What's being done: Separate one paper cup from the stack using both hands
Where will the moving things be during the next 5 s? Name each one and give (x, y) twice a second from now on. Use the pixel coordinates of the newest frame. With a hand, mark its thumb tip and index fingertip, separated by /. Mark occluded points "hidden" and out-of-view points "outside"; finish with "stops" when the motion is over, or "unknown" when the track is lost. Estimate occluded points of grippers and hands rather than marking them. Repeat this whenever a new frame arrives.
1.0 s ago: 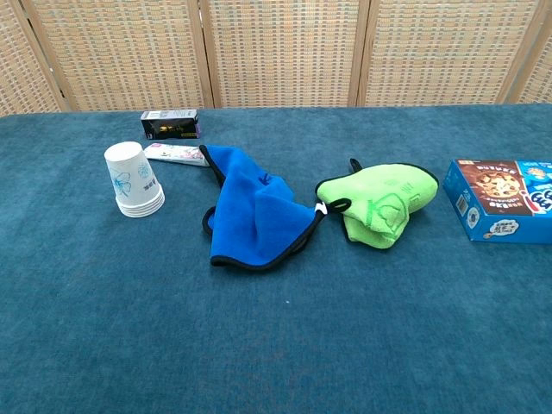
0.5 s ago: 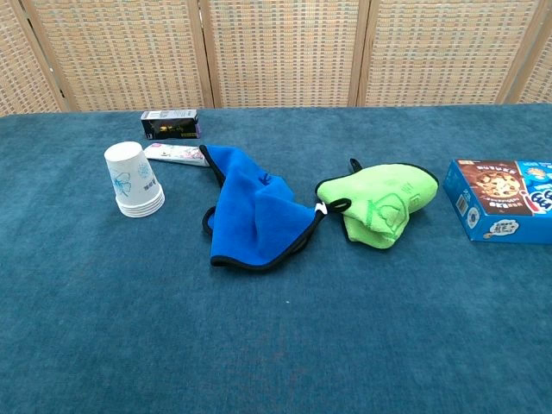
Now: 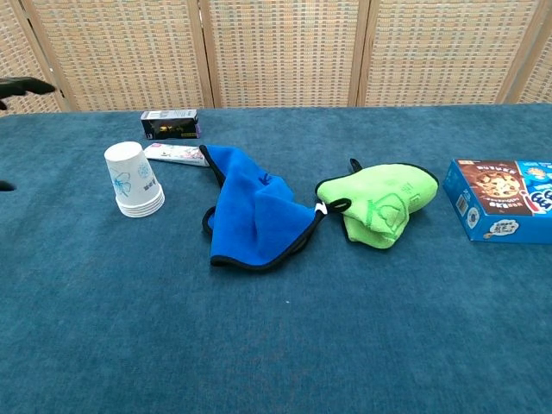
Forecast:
stack of white paper cups: (135, 179) (135, 179) (135, 179) (131, 175) (141, 142) (192, 120) (301, 119) (359, 123) (376, 124) (382, 124) (386, 125)
single white paper cup: (136, 185) (136, 185) (136, 185) (132, 181) (146, 147) (200, 123) (309, 121) (367, 125) (384, 125) (390, 125) (393, 125)
left robot hand: (15, 187)/(55, 89) (96, 183)/(130, 127) (118, 184)/(144, 141) (122, 181)/(138, 142) (129, 145)/(133, 105) (174, 118)/(169, 88) (280, 114)/(273, 90) (339, 117)/(330, 95) (358, 118)/(348, 97) (366, 121)/(356, 101) (370, 128)/(359, 108)
right robot hand: outside outside outside outside outside outside (550, 93)/(519, 23) (494, 109)/(453, 43) (436, 118)/(403, 65) (422, 113)/(400, 77) (418, 109)/(406, 83)

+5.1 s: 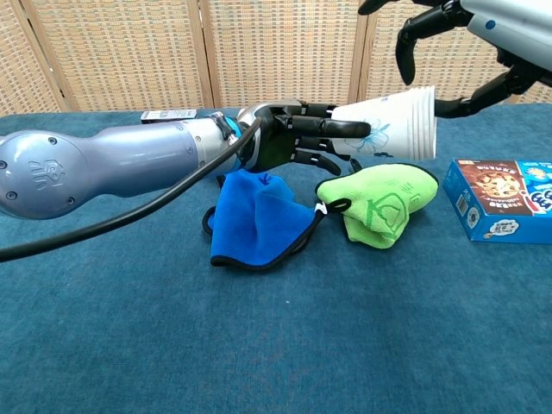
stack of white paper cups: (386, 126) (386, 129) (386, 132) (371, 129) (347, 124) (273, 117) (173, 124) (114, 175) (116, 198) (122, 200) (122, 200)
single white paper cup: (393, 125) (392, 129) (392, 132) (398, 129) (427, 123) (484, 125) (535, 158) (538, 198) (533, 237) (529, 290) (524, 298)
left robot hand: (371, 129)/(360, 110) (370, 133)/(359, 112) (369, 135)/(358, 114) (360, 131)/(349, 112) (336, 126)/(326, 107) (261, 120)/(256, 97) (160, 128)/(166, 95) (98, 179)/(117, 138) (80, 184)/(107, 121) (59, 155)/(82, 78) outside
right robot hand: (417, 108)/(408, 85) (417, 111)/(412, 91) (417, 118)/(421, 102) (427, 113)/(437, 105) (461, 105)/(470, 95) (518, 105)/(519, 93) (550, 141)/(544, 124) (550, 197)/(513, 171) (550, 174)/(482, 119) (550, 112)/(491, 39) outside

